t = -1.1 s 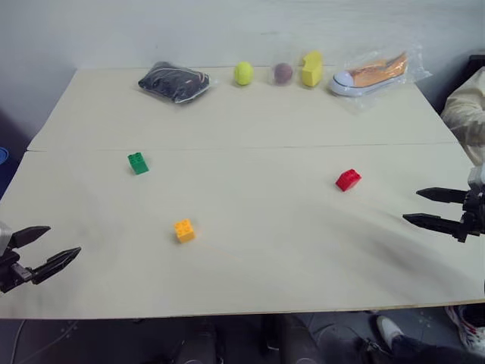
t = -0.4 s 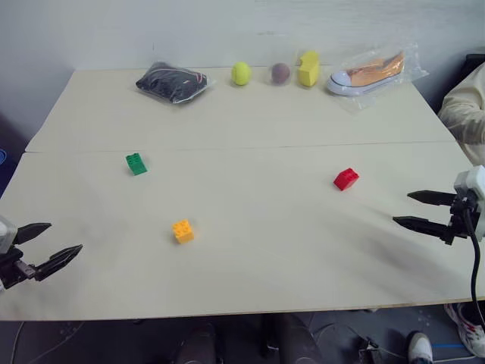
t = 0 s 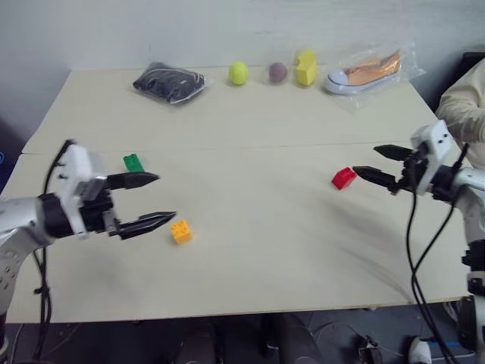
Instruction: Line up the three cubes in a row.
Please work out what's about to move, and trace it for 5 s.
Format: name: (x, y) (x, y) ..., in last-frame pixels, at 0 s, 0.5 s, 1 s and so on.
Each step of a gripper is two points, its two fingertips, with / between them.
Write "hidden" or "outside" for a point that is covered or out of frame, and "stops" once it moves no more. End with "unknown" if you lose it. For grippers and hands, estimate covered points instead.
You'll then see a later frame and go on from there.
red toy brick: (346, 179) (340, 183) (332, 188) (290, 243) (286, 244) (289, 245) stops
green toy brick: (136, 164) hidden hidden (136, 164) (136, 164) (142, 162) (142, 162) (142, 162) (141, 161) (148, 162) (214, 198)
left gripper: (160, 177)/(177, 213) (199, 171)/(208, 214) (219, 171)/(224, 218) (214, 209)/(212, 255) (207, 209)/(208, 255) (58, 237)/(92, 249) (79, 177)/(114, 185) (120, 155)/(149, 157) (135, 155)/(157, 157) (142, 162)/(157, 165) (214, 192)/(223, 211)
right gripper: (373, 148)/(352, 168) (349, 164)/(334, 178) (329, 184)/(321, 194) (285, 234)/(285, 254) (276, 228)/(281, 261) (296, 180)/(299, 220) (292, 174)/(294, 214) (288, 175)/(287, 215) (288, 177)/(285, 216) (290, 185)/(288, 224) (310, 213)/(312, 254)

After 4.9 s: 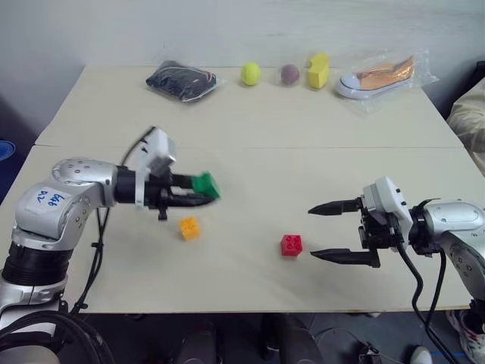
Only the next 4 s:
green toy brick: (206, 187) (239, 236) (240, 244) stops
orange toy brick: (190, 228) (190, 228) hidden hidden (190, 228) (190, 228) (191, 228) (182, 232) (176, 234)
left gripper: (206, 181)/(215, 199) (240, 229)/(245, 248) (241, 237)/(244, 256) (237, 229)/(237, 263) (165, 205)/(178, 234) (187, 216)/(197, 244) (194, 220)/(202, 237) (187, 224)/(191, 242) (183, 226)/(183, 245)
right gripper: (308, 212)/(310, 253) (316, 216)/(316, 257) (316, 213)/(314, 253) (313, 211)/(312, 251) (313, 207)/(315, 248) (310, 211)/(314, 253) (310, 212)/(313, 254) (310, 217)/(314, 260) (311, 221)/(315, 264)

